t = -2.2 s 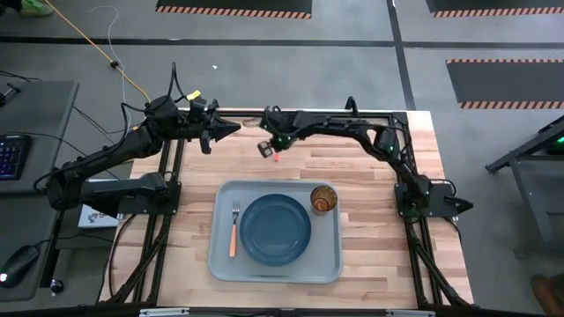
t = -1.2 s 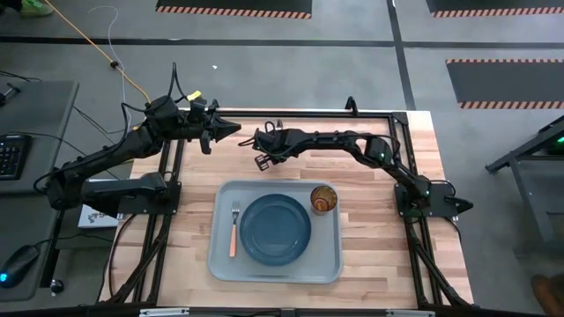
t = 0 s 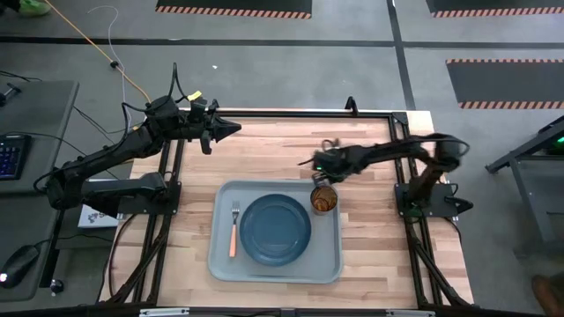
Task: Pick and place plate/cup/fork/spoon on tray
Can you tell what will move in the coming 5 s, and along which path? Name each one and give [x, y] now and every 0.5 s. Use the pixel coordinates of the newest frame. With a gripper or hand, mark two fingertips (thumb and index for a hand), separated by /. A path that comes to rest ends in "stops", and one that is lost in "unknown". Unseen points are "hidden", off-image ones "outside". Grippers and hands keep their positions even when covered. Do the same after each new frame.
spoon with orange handle: hidden hidden [337, 165] [337, 165] [337, 165] [337, 165] [330, 155] [302, 155] [269, 157] [260, 153] [254, 145]
robot's left gripper: [241, 126]/[241, 126] [241, 123]/[241, 123] [241, 124]/[241, 124] [241, 123]/[241, 123] [241, 121]/[241, 121] [241, 121]/[241, 121] [241, 121]/[241, 121] [241, 121]/[241, 122] [259, 157]/[258, 162] [263, 164]/[262, 169] [260, 165]/[260, 165]
robot's right gripper: [331, 179]/[331, 179] [324, 173]/[324, 173] [321, 153]/[321, 153] [354, 151]/[358, 152] [353, 150]/[361, 154] [348, 151]/[355, 155] [346, 146]/[346, 146] [317, 116]/[317, 116] [266, 131]/[266, 131] [264, 122]/[264, 122] [265, 125]/[265, 124]

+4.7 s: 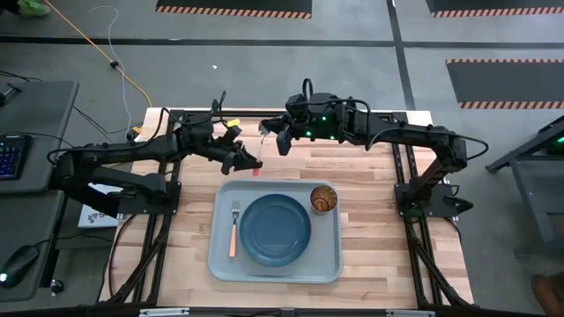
spoon with orange handle: [260, 151] [251, 142] [226, 171] [224, 220] [229, 237] [228, 234] [226, 231] [224, 229] [222, 229] stops
robot's left gripper: [262, 164]/[262, 166] [252, 160]/[252, 160] [217, 183]/[217, 183] [220, 241]/[220, 241] [230, 252]/[230, 252] [223, 240]/[223, 240] [224, 244]/[224, 244] [224, 245]/[225, 245] [220, 245]/[226, 245] [209, 236]/[217, 237] [226, 194]/[229, 195]
robot's right gripper: [265, 123]/[265, 123] [272, 122]/[274, 119] [298, 133]/[305, 126] [304, 133]/[312, 125] stops

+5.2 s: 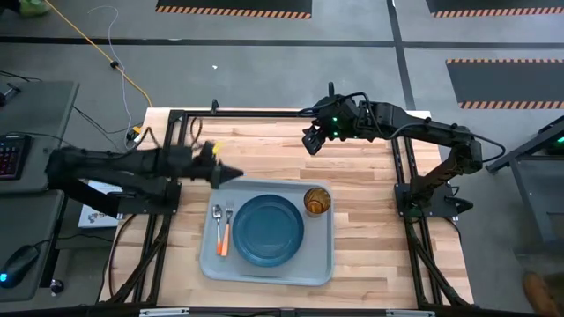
robot's left gripper: [242, 172]/[243, 173] [232, 144]/[232, 144] [237, 151]/[237, 151] [233, 158]/[233, 158] [227, 173]/[227, 173] [224, 185]/[224, 185] stops
robot's right gripper: [304, 131]/[312, 124] [313, 143]/[320, 135] [347, 159]/[347, 159] [343, 165]/[343, 165] [341, 170]/[341, 170] [341, 172]/[341, 172] [352, 171]/[352, 171] [364, 182]/[364, 182] [378, 169]/[378, 169] [363, 177]/[363, 177] [362, 183]/[362, 183]

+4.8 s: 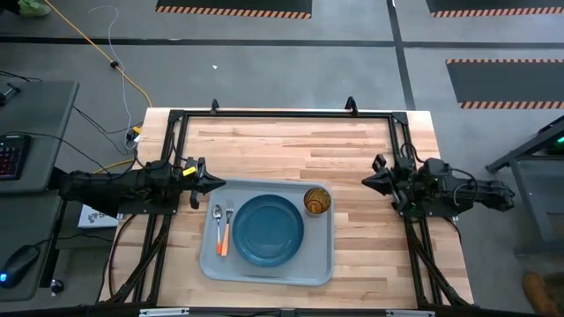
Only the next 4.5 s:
human hand: outside outside outside outside [0, 282]/[12, 269] [2, 272]/[25, 253] [0, 269]/[14, 254] [0, 265]/[19, 251] stops

